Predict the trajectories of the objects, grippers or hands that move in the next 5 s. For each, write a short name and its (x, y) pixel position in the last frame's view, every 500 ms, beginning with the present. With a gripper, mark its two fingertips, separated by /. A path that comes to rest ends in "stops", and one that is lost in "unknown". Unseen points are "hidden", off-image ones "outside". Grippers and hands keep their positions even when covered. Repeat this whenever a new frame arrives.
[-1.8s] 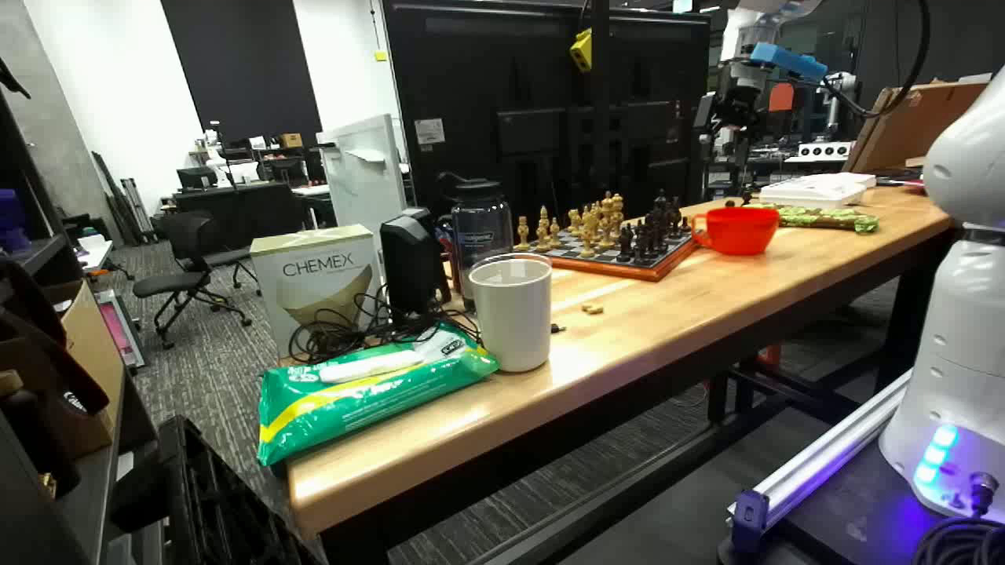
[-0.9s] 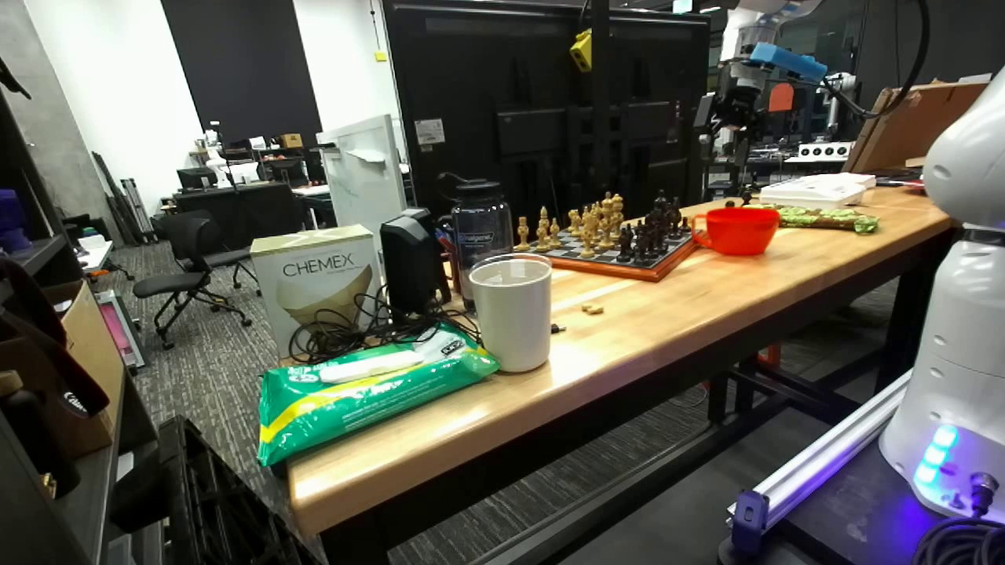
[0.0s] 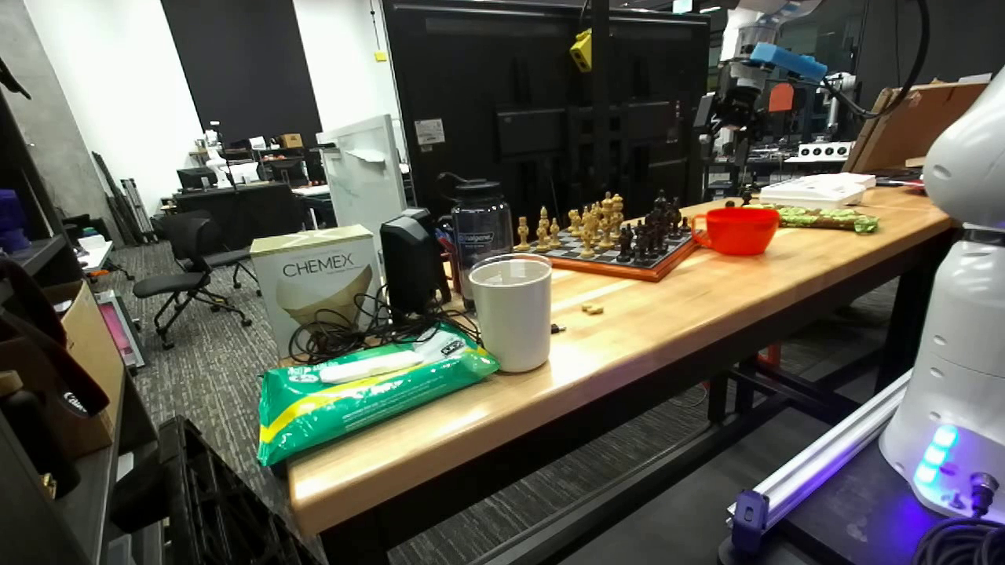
gripper: (738, 167)/(707, 161) (734, 169)/(704, 163) (721, 176)/(698, 175) (700, 187)/(679, 189) (686, 193)/(666, 196) (676, 201)/(659, 204) (671, 207)/(654, 211) (670, 208)/(654, 212) (668, 205)/(652, 210) (664, 209)/(653, 213) (661, 212)/(655, 214)

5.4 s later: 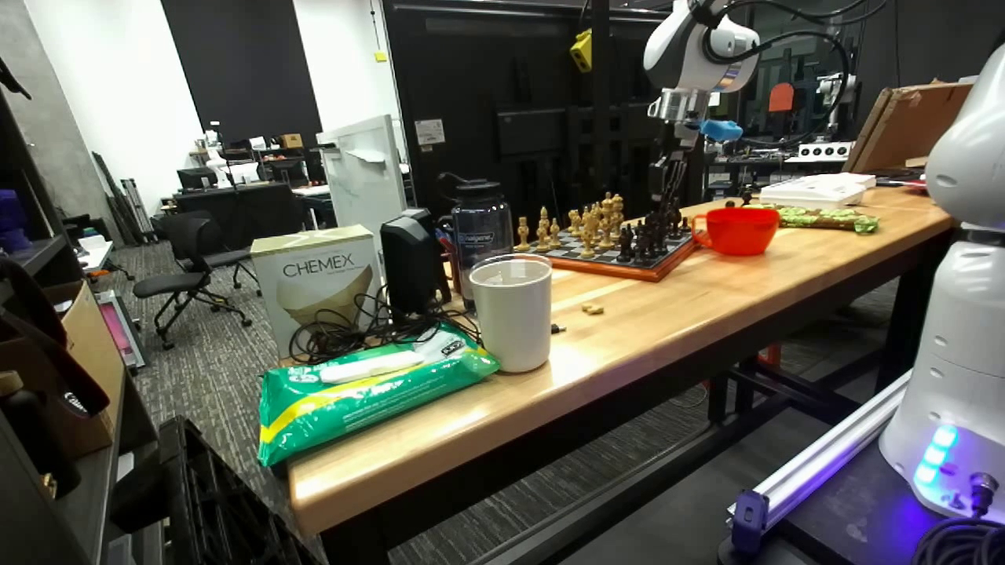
tall black chess piece: (661, 215) (660, 199) (656, 185) (652, 175) (647, 170) (642, 171) (638, 176) (635, 185) (635, 193) (637, 201) (638, 207)
gripper: (661, 211)/(656, 213) (660, 193)/(656, 196) (659, 179)/(654, 182) (656, 168)/(651, 171) (652, 161)/(648, 164) (647, 164)/(643, 167) (641, 168)/(637, 170) (638, 176)/(633, 178) (636, 181)/(631, 183) (638, 190)/(633, 192) (636, 197)/(631, 199)

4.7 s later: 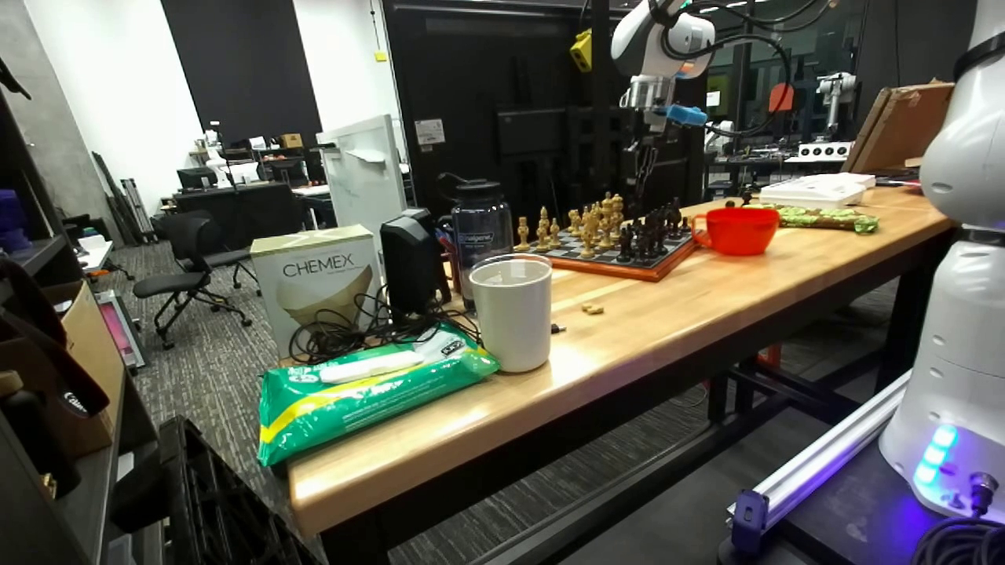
gripper: (637, 195)/(632, 196) (636, 198)/(631, 199) (637, 201)/(632, 202) (638, 203)/(632, 205) (643, 197)/(629, 200) (644, 185)/(628, 189) (654, 177)/(636, 181) (670, 180)/(649, 183) (680, 179)/(658, 182) (690, 182)/(666, 186) (698, 190)/(674, 193)

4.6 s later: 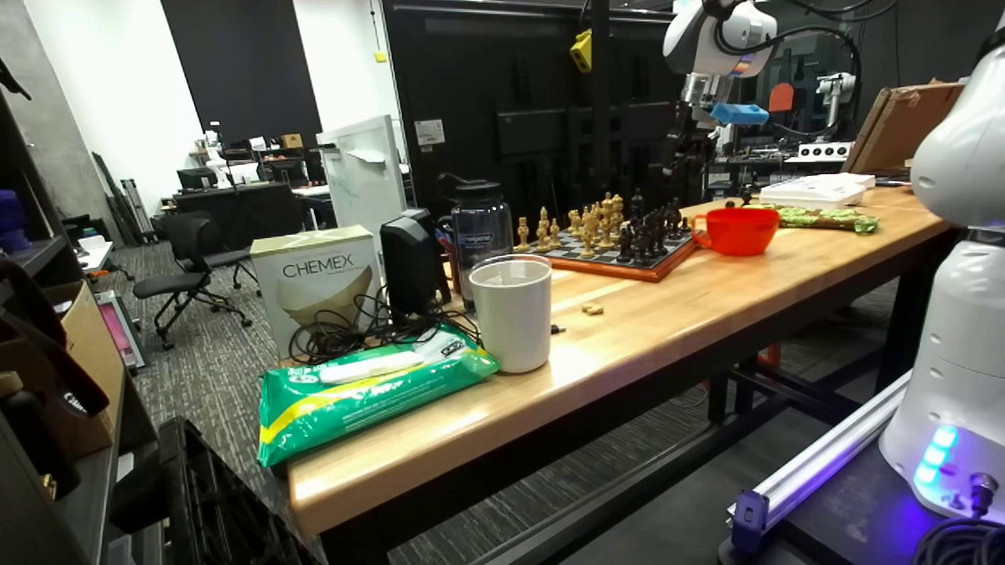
black chess piece: (675, 218) (675, 218) (675, 218) (675, 218) (675, 218) (675, 218) (675, 218) (675, 218) (676, 214) (678, 203) (682, 186)
gripper: (692, 184)/(668, 187) (699, 192)/(675, 195) (701, 199)/(676, 202) (700, 204)/(675, 207) (695, 209)/(670, 212) (692, 206)/(667, 210) (686, 212)/(672, 214) (680, 211)/(675, 212) (681, 210)/(676, 211) (682, 195)/(676, 196) (686, 177)/(681, 178)

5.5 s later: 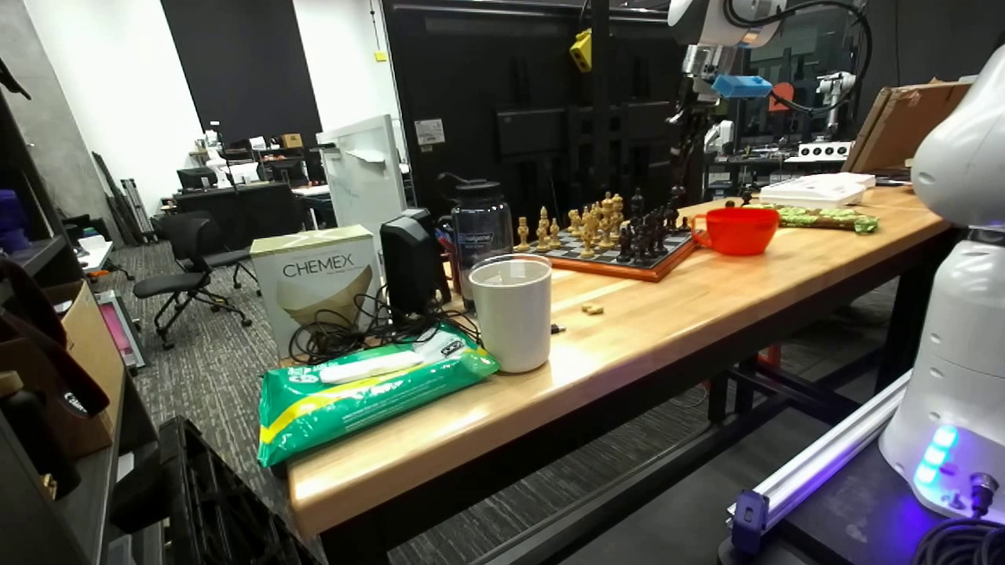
black chess piece: (677, 176) (668, 179) (658, 174) (647, 169) (639, 173) (636, 186) (636, 196) (635, 206) (634, 213) stops
gripper: (680, 166)/(675, 167) (670, 169)/(665, 170) (661, 164)/(656, 165) (651, 155)/(647, 156) (640, 160)/(635, 161) (637, 172)/(633, 173) (639, 184)/(635, 185) (638, 194)/(634, 195) (636, 201)/(632, 202) (637, 206)/(633, 207) (645, 205)/(636, 209)

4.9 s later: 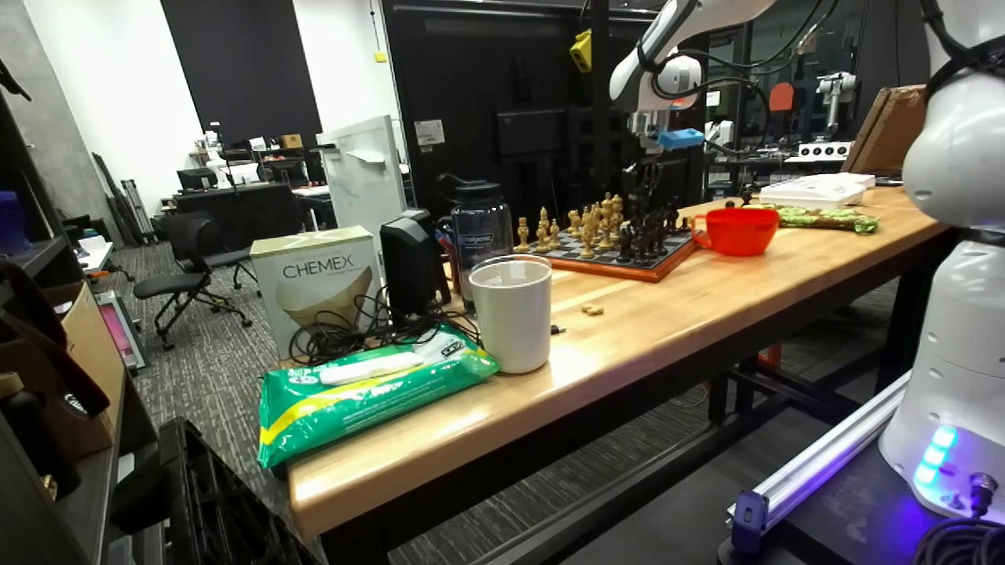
gripper: (644, 206)/(635, 209) (654, 199)/(636, 205) (656, 183)/(636, 189) (666, 179)/(644, 184) (674, 181)/(652, 186) (682, 186)/(659, 192) (687, 195)/(663, 202) (690, 197)/(665, 204) (678, 201)/(656, 205) (670, 194)/(654, 198) (672, 195)/(662, 198)

